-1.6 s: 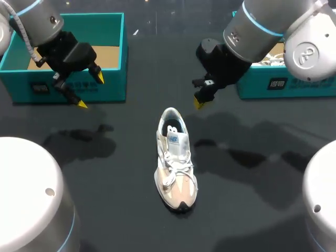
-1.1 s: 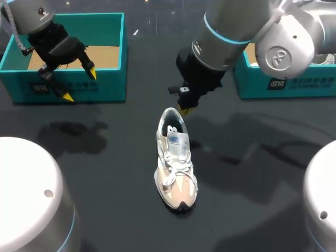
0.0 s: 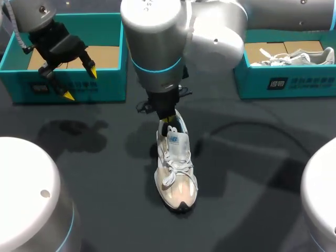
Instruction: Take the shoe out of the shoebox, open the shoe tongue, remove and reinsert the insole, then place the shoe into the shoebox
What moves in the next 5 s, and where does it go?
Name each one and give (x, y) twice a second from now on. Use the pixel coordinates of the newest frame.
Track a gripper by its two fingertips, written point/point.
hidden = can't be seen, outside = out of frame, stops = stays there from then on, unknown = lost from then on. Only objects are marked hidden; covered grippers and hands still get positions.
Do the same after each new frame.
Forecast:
robot's right gripper: (166, 121)/(166, 121) (171, 132)/(171, 132) (176, 136)/(176, 136) (181, 136)/(181, 136) (179, 143)/(179, 143) (181, 140)/(181, 140) (179, 146)/(179, 146) (175, 136)/(175, 136) (173, 138)/(179, 137) (165, 143)/(180, 140) (159, 146)/(187, 141)

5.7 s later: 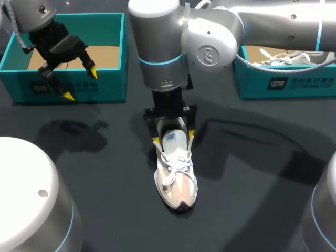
robot's right gripper: (160, 143)/(187, 138) (166, 146)/(182, 143) (170, 159)/(184, 157) (174, 153)/(181, 152) (173, 146)/(179, 145) (171, 144)/(178, 143) (169, 143)/(176, 142) (155, 129)/(173, 115) (150, 133)/(163, 108) (157, 126)/(158, 99) (160, 126)/(159, 100)

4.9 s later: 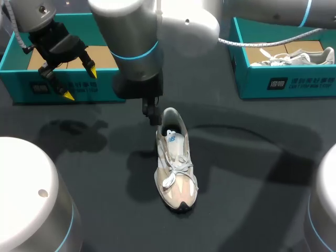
white and beige sneaker: (176, 161) (176, 161) (176, 161) (176, 161) (176, 161) (162, 162) (163, 156) (170, 146) (174, 136) (200, 109) (215, 93)
robot's right gripper: (158, 125)/(159, 99) (165, 122)/(162, 101) (170, 123)/(167, 104) (170, 127)/(165, 110) (169, 128)/(165, 116) (168, 127)/(166, 121) (168, 121)/(167, 117) (174, 97)/(172, 93) (180, 93)/(178, 89) (203, 53)/(201, 49) (208, 51)/(205, 48)

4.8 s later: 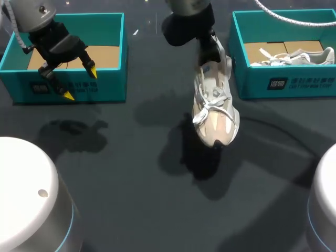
white and beige sneaker: (215, 93) (231, 75) (259, 46) (276, 32) (312, 14) (335, 3) (332, 2) (322, 4) (312, 7) (306, 7) (302, 7)
robot's right gripper: (208, 51)/(205, 48) (224, 31)/(221, 27) (255, 2)/outside outside outside outside outside outside outside outside outside

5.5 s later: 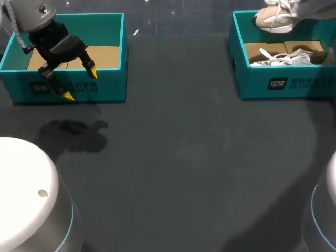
white and beige sneaker: (298, 7) (295, 15) (292, 22) (290, 26) (288, 29) (287, 31) (285, 33) (284, 39) stops
robot's right gripper: outside outside (330, 11)/(333, 9) (327, 19)/(331, 16) (325, 22)/(328, 20) (320, 26)/(323, 24) (318, 27)/(321, 24) (316, 35)/(319, 33) (315, 38)/(318, 37) (314, 40)/(318, 38) (312, 41)/(321, 37)

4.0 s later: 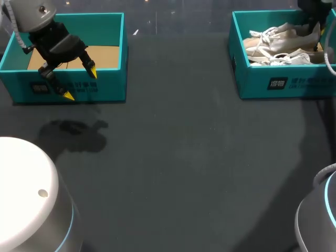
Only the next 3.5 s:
robot's left gripper: (92, 79)/(73, 99) (92, 79)/(73, 99) (92, 79)/(73, 99) (92, 79)/(73, 99) (92, 79)/(73, 99) (78, 60)/(69, 80) (51, 48)/(55, 65) (28, 44)/(44, 55)
robot's right gripper: (315, 38)/(318, 37) (314, 40)/(318, 38) (312, 41)/(321, 37) (306, 38)/(327, 29) (304, 25)/(326, 17) (300, 25)/(323, 18) (300, 30)/(324, 24) (299, 37)/(324, 32)

